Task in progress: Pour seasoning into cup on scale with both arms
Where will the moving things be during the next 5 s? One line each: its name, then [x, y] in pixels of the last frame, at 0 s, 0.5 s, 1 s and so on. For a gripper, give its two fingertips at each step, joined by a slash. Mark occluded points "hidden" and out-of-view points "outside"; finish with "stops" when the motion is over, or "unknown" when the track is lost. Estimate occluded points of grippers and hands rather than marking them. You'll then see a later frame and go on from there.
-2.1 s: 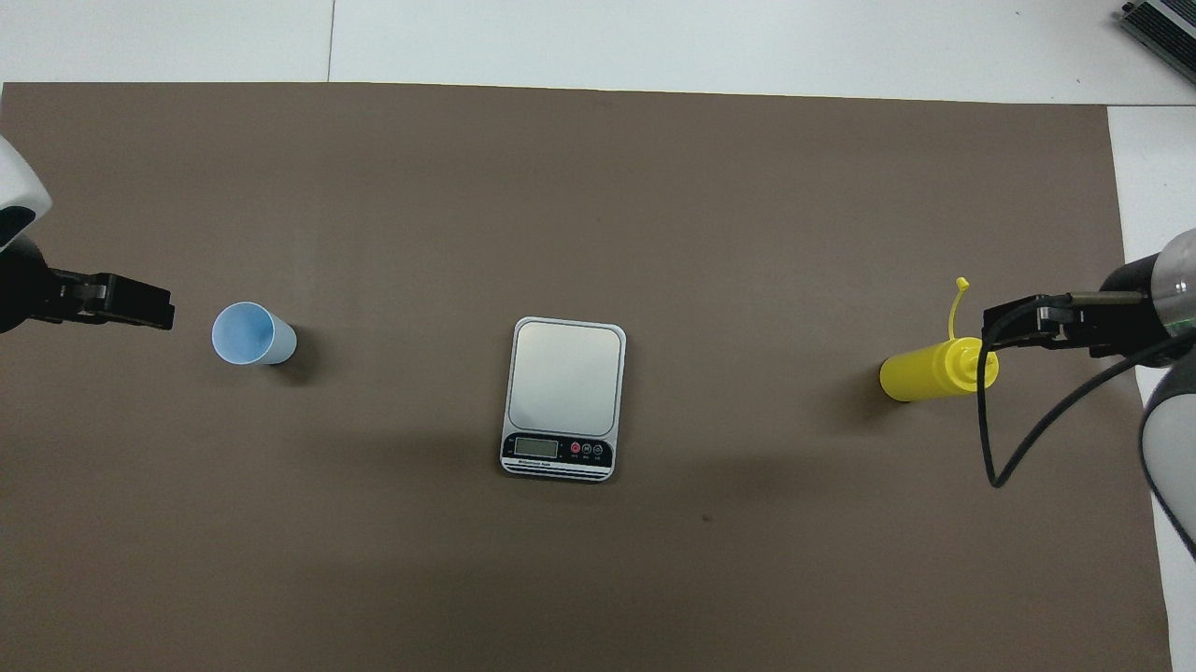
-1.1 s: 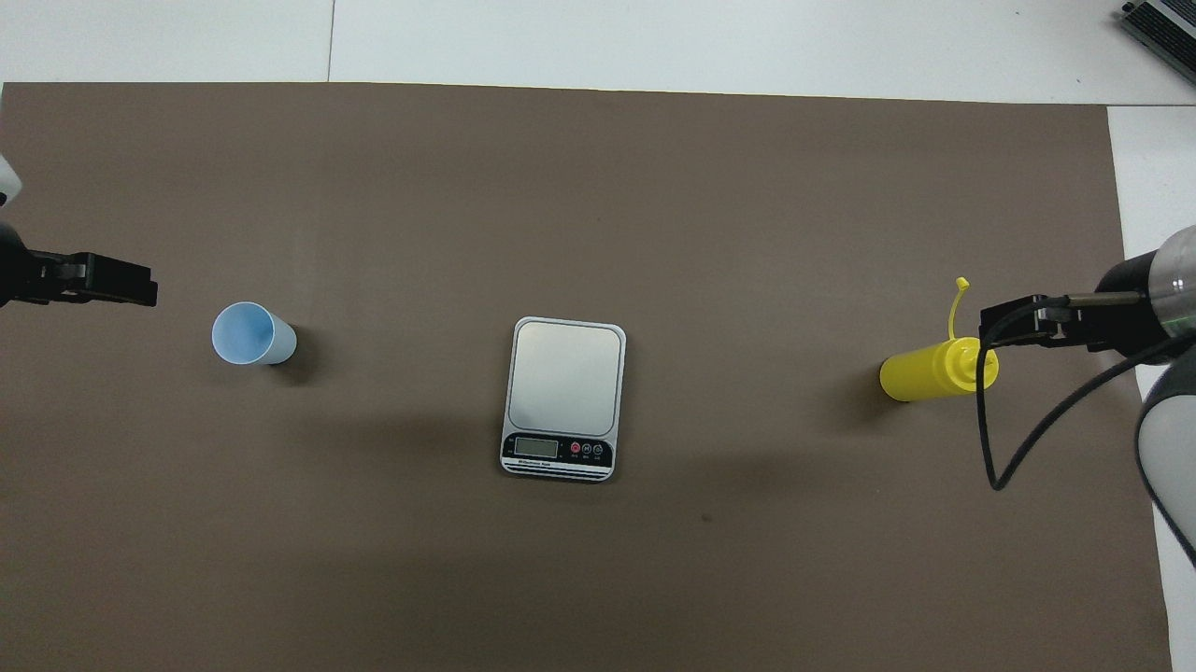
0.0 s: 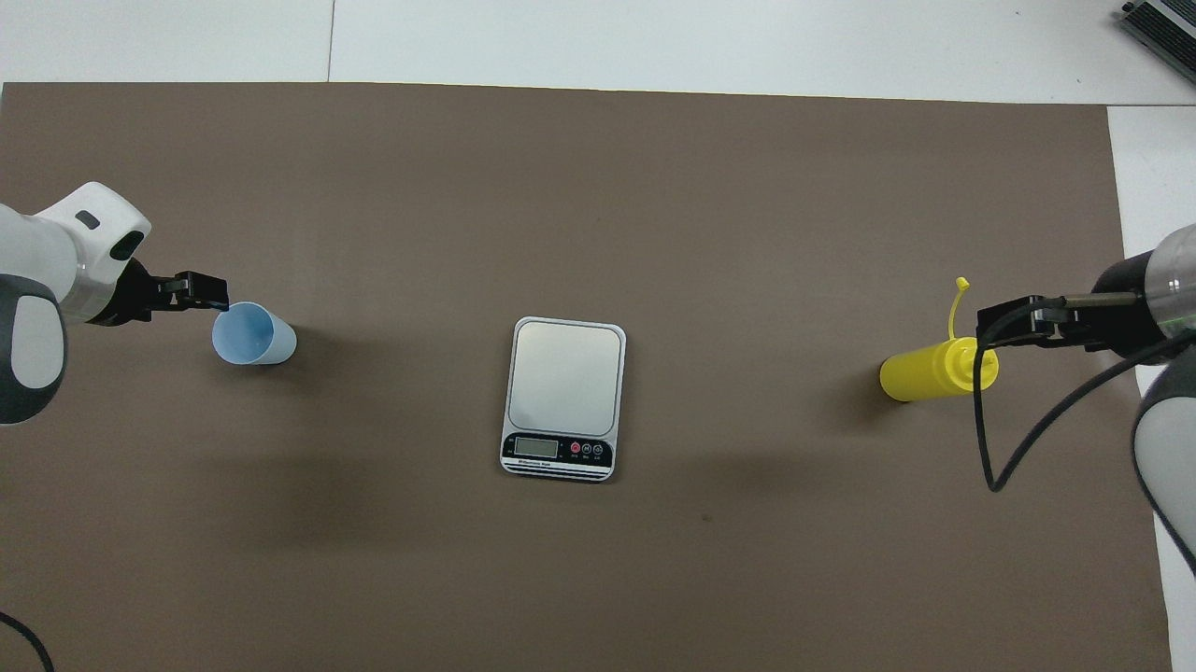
light blue cup: [254, 334] [254, 334] [255, 331] [259, 324] [306, 287] [454, 322] [542, 359] [554, 366] [562, 375] stops
robot's left gripper: [217, 298]/[144, 308] [241, 320]/[171, 331] [260, 332]/[214, 342] [233, 328]/[231, 329] [278, 291]/[276, 291] [443, 330]/[441, 330] [519, 353]/[516, 354] [530, 362]/[527, 362] [540, 372]/[536, 372] [564, 361]/[503, 361] [445, 306]/[365, 309]
robot's right gripper: [1085, 338]/[984, 337] [1087, 339]/[986, 337] [1091, 339]/[990, 337] [1095, 340]/[994, 336] [1108, 340]/[1007, 335] [1108, 338]/[1007, 330] [1119, 348]/[1025, 307] [1097, 350]/[1028, 287] [1072, 346]/[1039, 269] [1024, 363]/[1005, 292] [973, 397]/[954, 330]

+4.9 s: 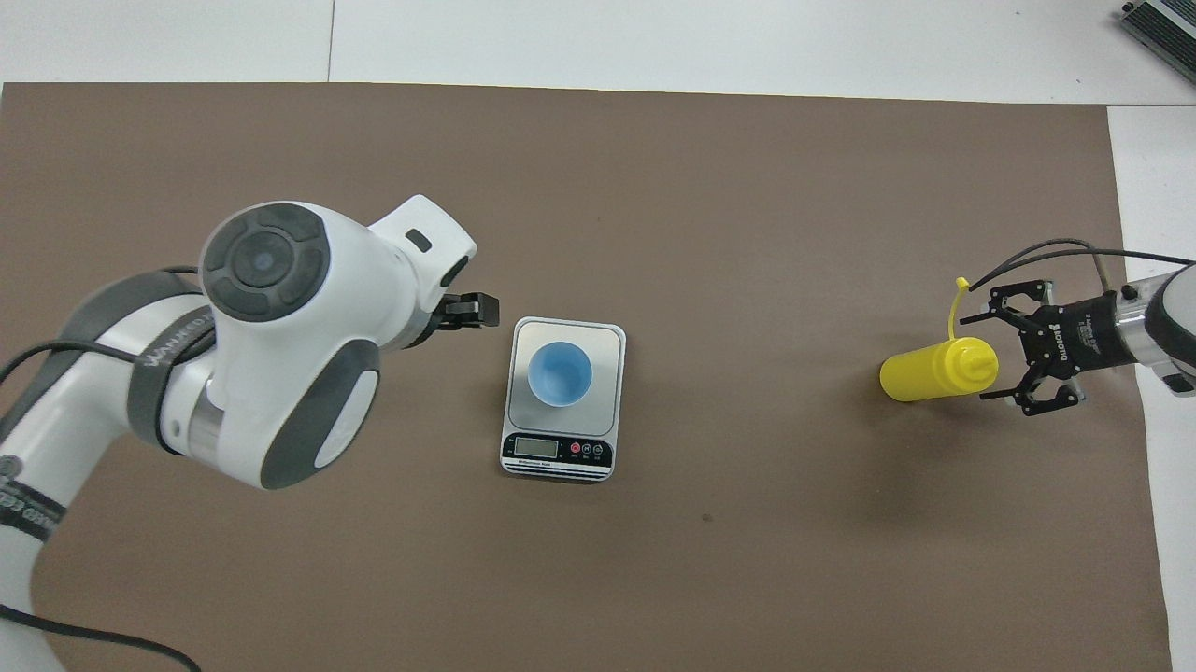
yellow squeeze bottle: [938, 370] [939, 365] [939, 360] [895, 319] [799, 298] [716, 287] [710, 285] [683, 279] [676, 281] [668, 295] [661, 302]
robot's left gripper: [478, 314]/[399, 319] [307, 293]/[220, 288] [177, 289]/[75, 284] [129, 300]/[17, 294] [122, 303]/[12, 303] [134, 305]/[26, 304] stops
robot's right gripper: [983, 391]/[964, 323] [951, 405]/[937, 337] [941, 383]/[937, 339] [895, 344]/[893, 303] [815, 328]/[816, 286] [748, 302]/[743, 259] [694, 314]/[677, 275] [677, 307]/[656, 270] [683, 308]/[658, 272] [675, 318]/[648, 286] [666, 327]/[638, 295]

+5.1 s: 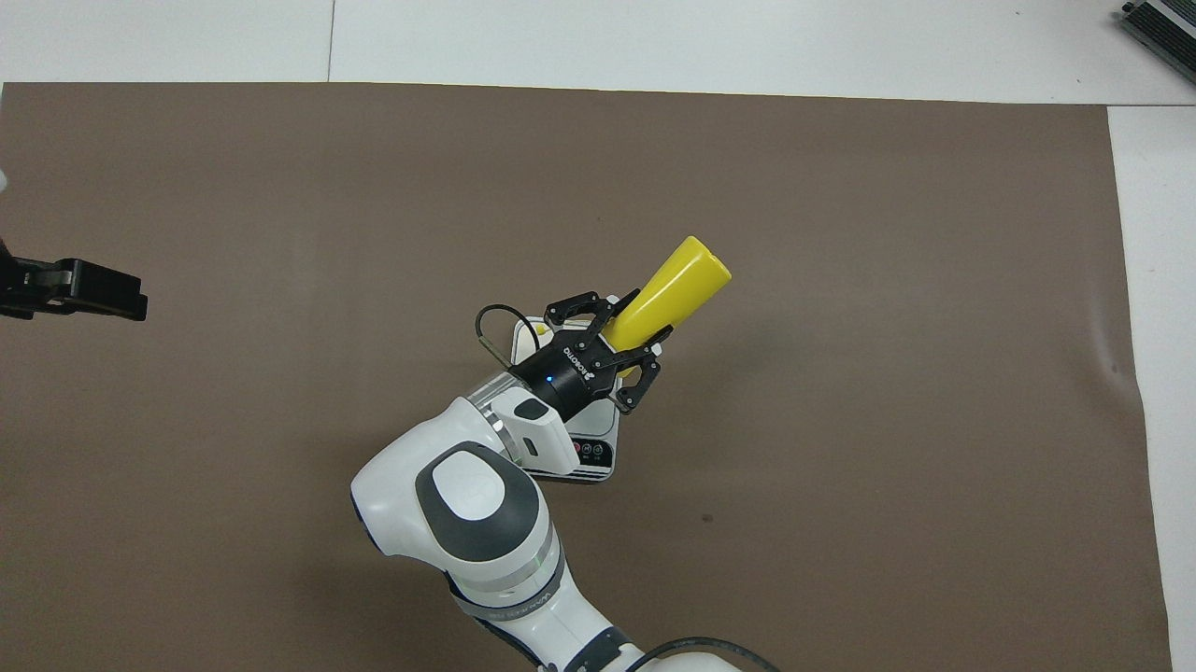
yellow squeeze bottle: [660, 302] [676, 296] [725, 300] [768, 301] [790, 287] [845, 304] [858, 341] [872, 369] [881, 365] stops
robot's right gripper: [667, 326]/[639, 294] [679, 320]/[652, 287] [704, 330]/[681, 292] [764, 330]/[755, 285] [820, 315]/[816, 268] [852, 329]/[844, 284] [844, 383]/[832, 344] [876, 391]/[867, 355] [922, 392]/[911, 326] [997, 378]/[957, 318] [1041, 353]/[969, 320]

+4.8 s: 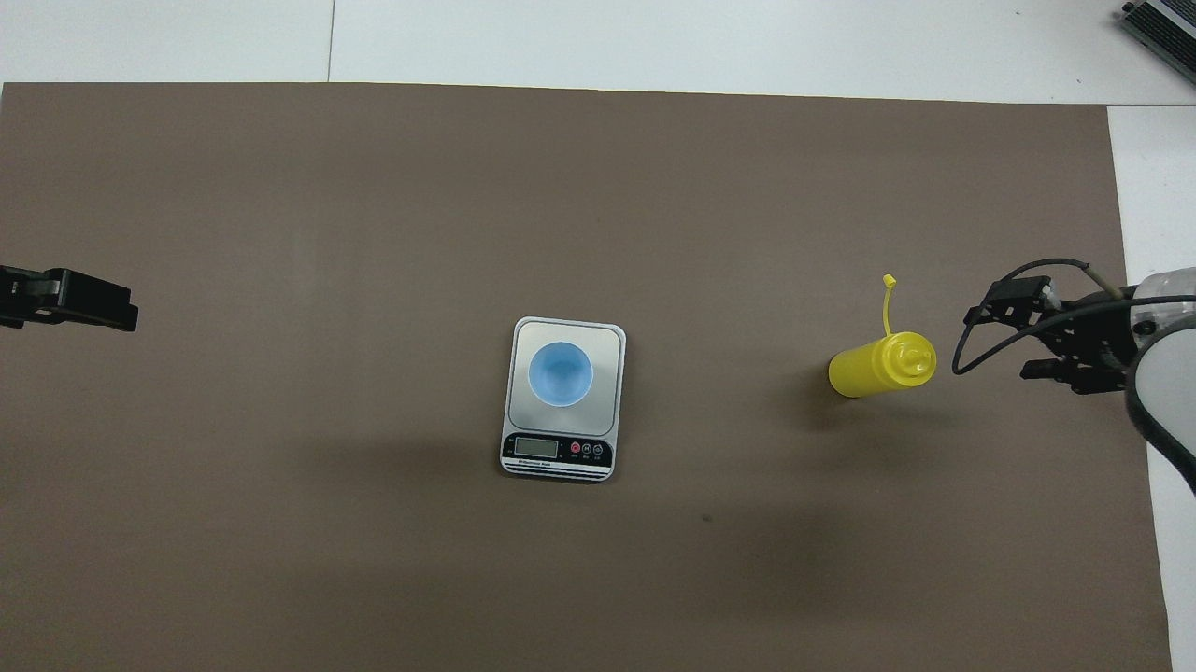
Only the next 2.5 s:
robot's right gripper: [1022, 366]/[969, 317] [1030, 328]/[944, 310] [1061, 308]/[961, 300] [1061, 334]/[963, 334] [1054, 343]/[958, 345] [1052, 322]/[956, 322]

